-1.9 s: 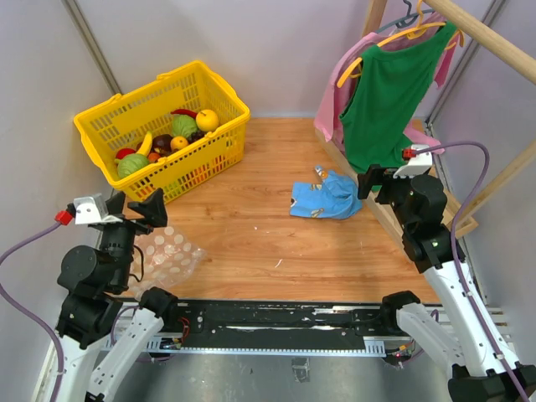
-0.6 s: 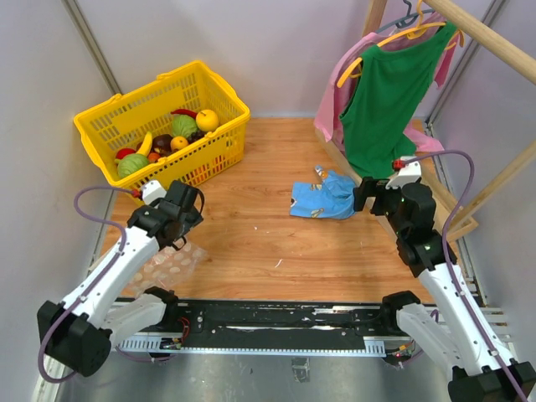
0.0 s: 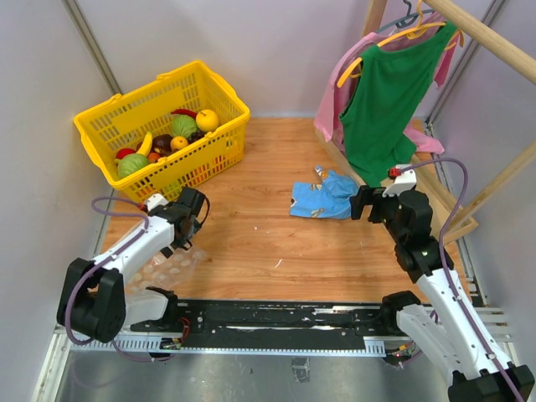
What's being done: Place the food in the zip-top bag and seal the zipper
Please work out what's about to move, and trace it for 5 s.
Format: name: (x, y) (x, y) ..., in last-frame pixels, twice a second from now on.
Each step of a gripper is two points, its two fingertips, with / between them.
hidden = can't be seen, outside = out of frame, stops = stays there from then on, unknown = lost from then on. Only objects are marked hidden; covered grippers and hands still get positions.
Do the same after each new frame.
clear zip-top bag with white dots: (155, 258) (155, 258) (163, 254) (196, 232) (231, 201) (252, 173) (255, 167) (256, 166) (258, 169) (257, 171) (261, 167)
robot's left gripper: (168, 249)/(187, 231) (177, 252)/(184, 245) (189, 246)/(189, 246) (217, 231)/(217, 231) (239, 214)/(239, 214) (250, 203)/(250, 203) (251, 201)/(251, 201) (252, 201)/(252, 201) (253, 203)/(253, 203) stops
robot's right gripper: (352, 197)/(383, 195) (351, 196)/(382, 193) (349, 196)/(380, 194) (344, 192)/(374, 191) (324, 183)/(350, 181) (311, 165)/(334, 166) (304, 156)/(319, 158) (294, 155)/(306, 158) (293, 149)/(306, 153) (285, 156)/(296, 161) (286, 167)/(287, 167)

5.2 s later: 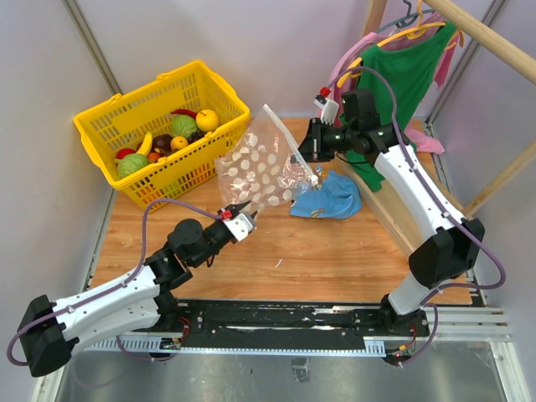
clear zip-top bag with white dots: (263, 165) (287, 169) (291, 177) (278, 182) (273, 185) (273, 187) (271, 185) (271, 181) (271, 184) (282, 182) (296, 179)
robot's left gripper: (251, 201)/(257, 210) (248, 188)/(266, 200) (251, 184)/(270, 184) (253, 186)/(268, 179) (256, 191)/(263, 187) (257, 196)/(257, 196) (258, 196)/(258, 196) (250, 196)/(250, 196) (250, 203)/(250, 203) (248, 200)/(262, 200) (242, 169)/(265, 172)
robot's right gripper: (291, 161)/(291, 161) (300, 170)/(301, 170) (291, 184)/(292, 184) (277, 193)/(277, 193) (274, 196)/(274, 195) (285, 192)/(288, 190) (287, 184)/(288, 184) (314, 171)/(314, 171) (300, 180)/(300, 180) (306, 182)/(306, 182) (314, 172)/(315, 172)

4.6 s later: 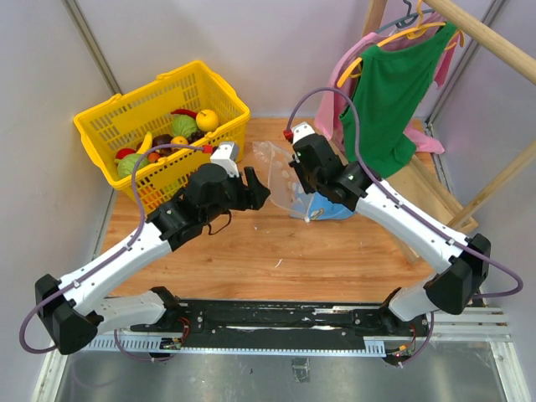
clear zip-top bag with white dots: (287, 180) (300, 178) (290, 184) (288, 184) (286, 184) (285, 183) (284, 181) (284, 180) stops
robot's left gripper: (249, 188)/(269, 189) (238, 167)/(261, 170) (260, 171)/(280, 169) (256, 176)/(270, 172) (262, 177)/(262, 177) (261, 183)/(261, 183) (257, 195)/(257, 195) (256, 190)/(270, 189) (229, 164)/(255, 163) (155, 139)/(188, 131) (126, 154)/(155, 145)
robot's right gripper: (307, 176)/(308, 176) (315, 172)/(316, 172) (301, 181)/(301, 180) (293, 181)/(293, 181) (296, 185)/(303, 181) (311, 181)/(312, 181) (316, 170)/(317, 170) (311, 172)/(311, 171) stops

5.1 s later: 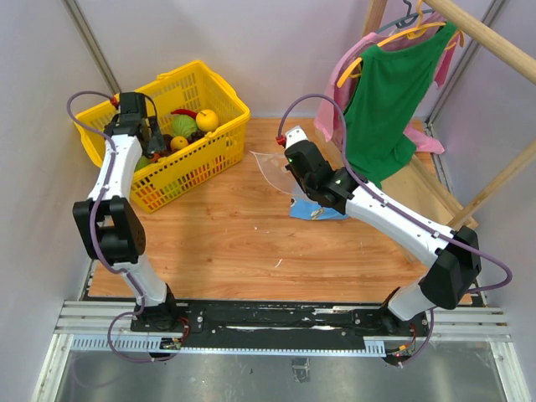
clear zip-top bag with white dots: (284, 176) (284, 176) (284, 176) (284, 176) (284, 176) (284, 176) (283, 178) (283, 178) (280, 179) (272, 182) (269, 185)
green cabbage: (133, 167) (133, 167) (135, 166) (144, 151) (155, 123) (192, 121) (240, 150) (258, 160) (262, 175) (259, 184) (265, 187)
robot's left gripper: (125, 158)/(153, 150) (124, 161)/(147, 158) (136, 159)/(137, 159) (141, 141)/(142, 140) (151, 118)/(153, 117) (191, 114)/(193, 114) (235, 149)/(237, 150) (254, 161)/(255, 160) (254, 176)/(254, 175) (245, 186)/(246, 184) (248, 184)/(249, 182)
robot's right gripper: (310, 173)/(310, 172) (310, 173)/(310, 173) (310, 173)/(311, 172) (310, 173)/(311, 172) (310, 173)/(310, 173) (308, 174)/(309, 174) (302, 174)/(303, 174) (299, 178)/(299, 177) (293, 179)/(293, 178) (282, 182)/(283, 181) (273, 185)/(273, 185)

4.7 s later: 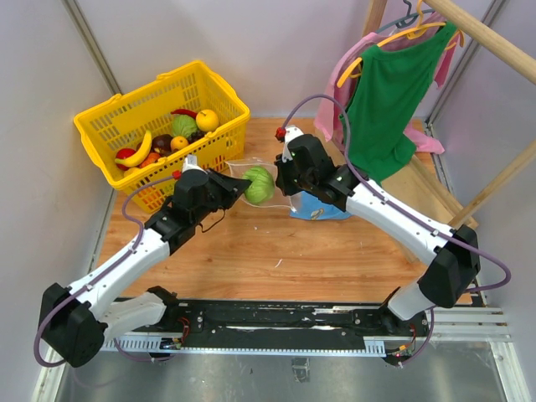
clear zip-top bag with white dots: (268, 183) (270, 187) (272, 190) (274, 191) (279, 189) (282, 192) (284, 192) stops
green cabbage: (258, 185) (271, 189) (284, 192) (287, 194) (288, 196) stops
robot's left gripper: (248, 183)/(249, 182) (245, 187)/(252, 177) (236, 180)/(251, 167) (228, 190)/(247, 180) (202, 158)/(230, 151) (147, 146)/(177, 135) (157, 161)/(183, 152) (171, 165)/(194, 158) (148, 140)/(175, 132) (134, 144)/(160, 140) (137, 145)/(157, 144)
robot's right gripper: (277, 183)/(278, 182) (273, 184)/(274, 184) (278, 181)/(279, 181) (281, 179)/(282, 179) (292, 177)/(293, 177) (297, 179)/(298, 179) (299, 180)/(300, 180) (301, 178)/(302, 178) stops

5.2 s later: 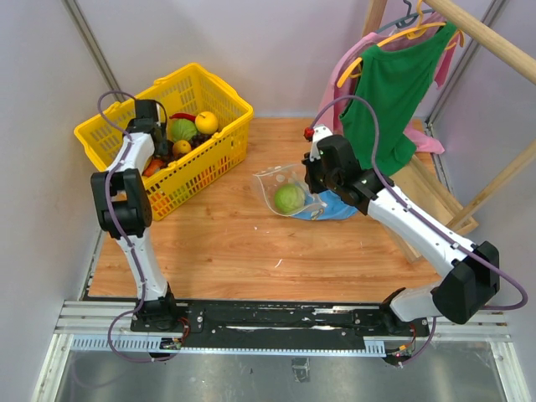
yellow banana: hidden hidden hidden (142, 128) (178, 96) (237, 112) (263, 141) (281, 165) (280, 174) (283, 195) (280, 202)
robot's left gripper: (139, 153)/(156, 152) (143, 156)/(152, 156) (140, 146)/(149, 145) (148, 125)/(158, 124) (176, 103)/(186, 104) (236, 117)/(244, 121) (264, 139)/(270, 144) (286, 166)/(290, 171) (280, 179)/(286, 185) (275, 180)/(286, 194) (271, 178)/(286, 197)

